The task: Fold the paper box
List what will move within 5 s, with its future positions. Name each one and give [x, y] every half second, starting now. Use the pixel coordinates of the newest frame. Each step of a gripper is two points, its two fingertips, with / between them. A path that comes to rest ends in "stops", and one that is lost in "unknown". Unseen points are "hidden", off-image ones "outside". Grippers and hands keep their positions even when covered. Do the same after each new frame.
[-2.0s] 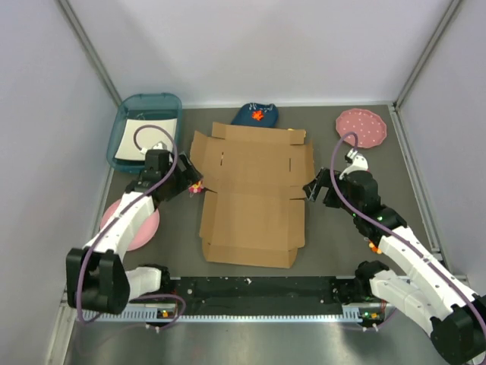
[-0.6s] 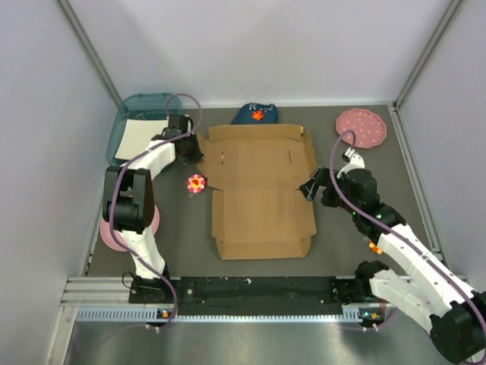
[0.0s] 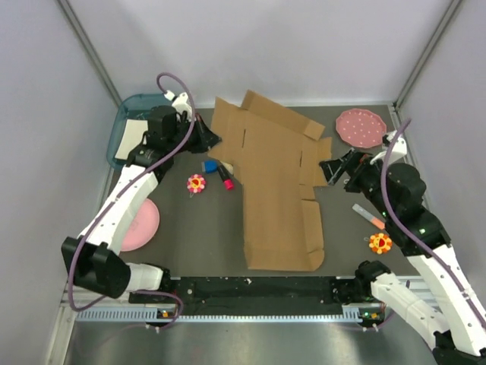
brown cardboard box: [277, 181] [276, 238] [279, 249] [282, 233] [282, 240] [280, 247] [279, 249] [277, 249] [266, 241] [262, 243] [262, 249]
robot's left gripper: [219, 139]/[219, 139] [223, 179]/[223, 179] [225, 210]/[225, 210] [225, 195]/[225, 195] [232, 199]/[232, 199] [229, 202]/[229, 202] [228, 203]/[228, 203] [227, 203]/[227, 203] [213, 192]/[225, 194] [216, 179]/[229, 182] [228, 173]/[241, 179]
robot's right gripper: [322, 161]/[346, 165] [329, 167]/[353, 171] [319, 182]/[343, 185] [299, 175]/[320, 172] [290, 160]/[311, 149] [278, 168]/[295, 153] [269, 171]/[281, 159] [271, 171]/[275, 167] [278, 170]/[279, 169] [273, 170]/[273, 170] [270, 176]/[270, 176]

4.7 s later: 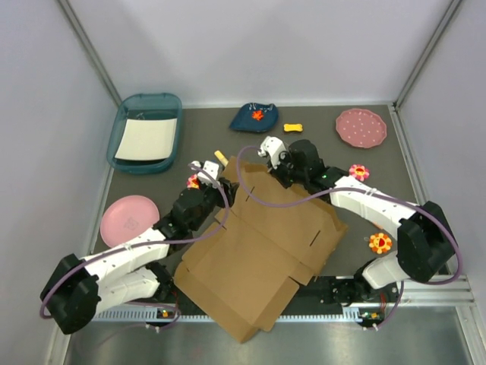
brown cardboard box: [260, 246] [265, 252] [269, 258] [269, 260] [269, 259] [268, 259] [267, 260] [266, 263] [270, 264] [274, 263] [278, 264]
robot's left gripper: [225, 178]/[238, 183] [232, 172]/[244, 178] [244, 172]/[255, 180] [258, 180]/[258, 180] [260, 182]/[260, 182] [247, 177]/[260, 183] [226, 198]/[237, 202] [223, 222]/[235, 225] [224, 228]/[230, 229] [240, 228]/[240, 228] [258, 239]/[258, 239]
robot's right gripper: [272, 173]/[272, 173] [272, 177]/[272, 177] [276, 181]/[276, 181] [276, 182]/[276, 182] [275, 180]/[275, 180] [276, 181]/[276, 181] [277, 184]/[277, 184] [276, 188]/[276, 188] [276, 188]/[276, 188] [280, 185]/[280, 185] [285, 185]/[285, 185]

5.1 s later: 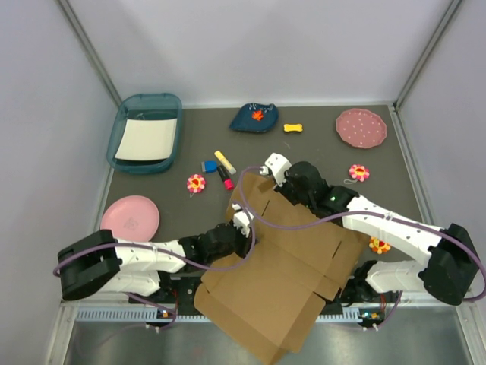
brown cardboard box: [279, 264] [271, 260] [270, 261] [275, 248] [279, 234] [279, 234] [280, 236] [285, 238] stops
robot's left gripper: [258, 239]/[258, 239] [247, 213]/[255, 219] [212, 187]/[226, 189] [215, 184]/[228, 185] [211, 185]/[223, 185] [216, 183]/[228, 185] [227, 177]/[240, 181] [229, 163]/[245, 169] [247, 168]/[255, 174] [253, 174]/[253, 174] [253, 175]/[253, 175]
robot's right gripper: [285, 185]/[285, 185] [285, 185]/[285, 185] [283, 186]/[283, 186] [280, 180]/[280, 180] [278, 166]/[278, 166] [276, 179]/[276, 179] [278, 180]/[278, 180] [287, 176]/[287, 176] stops

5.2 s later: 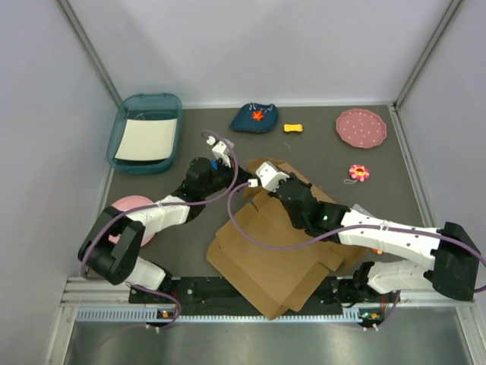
brown cardboard box: [281, 240] [274, 241] [276, 245] [278, 250] [279, 252] stops
robot's left gripper: [254, 174]/[254, 174] [257, 172]/[257, 172] [261, 183]/[261, 183] [261, 192]/[261, 192] [261, 193]/[261, 193] [263, 200]/[263, 200] [265, 204]/[265, 204] [265, 210]/[267, 211] [253, 220]/[257, 222] [234, 203]/[242, 206] [255, 206]/[261, 209]
robot's right gripper: [291, 173]/[291, 173] [293, 173]/[293, 173] [295, 176]/[295, 176] [293, 185]/[293, 185] [288, 193]/[288, 193] [289, 199]/[292, 195] [298, 200]/[299, 198] stops

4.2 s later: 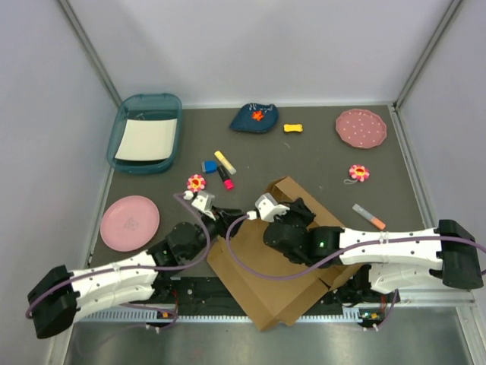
robot's left gripper: [240, 210]/[246, 213] [244, 201]/[250, 203] [260, 210]/[266, 213] [257, 204]/[269, 212] [260, 198]/[274, 206] [262, 188]/[279, 201] [277, 193]/[277, 194] [276, 193]/[276, 193] [273, 193]/[273, 193] [271, 191]/[274, 192] [262, 187]/[275, 193]
robot's right gripper: [298, 199]/[299, 199] [297, 200]/[298, 200] [294, 202]/[295, 202] [294, 203]/[294, 202] [293, 203]/[293, 203] [292, 203]/[293, 203] [291, 204]/[291, 203] stops

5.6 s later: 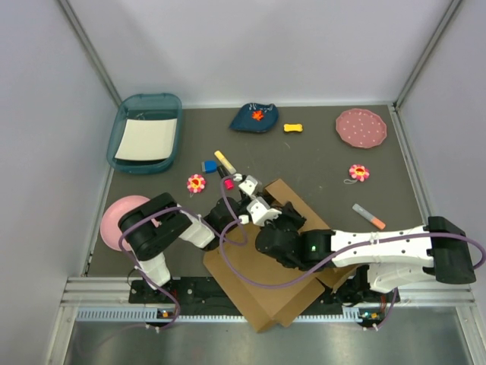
brown cardboard box: [278, 254] [281, 250] [283, 246] [283, 234] [280, 225] [278, 219] [280, 217] [283, 219] stops
robot's left gripper: [274, 195]/[274, 195] [272, 194]/[272, 194] [264, 189]/[264, 189] [250, 184]/[250, 184] [241, 181]/[241, 181] [234, 180]/[234, 180] [238, 178]/[238, 178] [246, 176]/[246, 176] stops
robot's right gripper: [287, 204]/[287, 203] [276, 217]/[290, 201] [281, 218]/[304, 196] [287, 206]/[316, 188] [301, 186]/[302, 186] [302, 178]/[302, 178] [321, 181]/[341, 182] [328, 174]/[344, 175] [329, 176]/[335, 176] [324, 176]/[324, 176] [319, 175]/[328, 178]

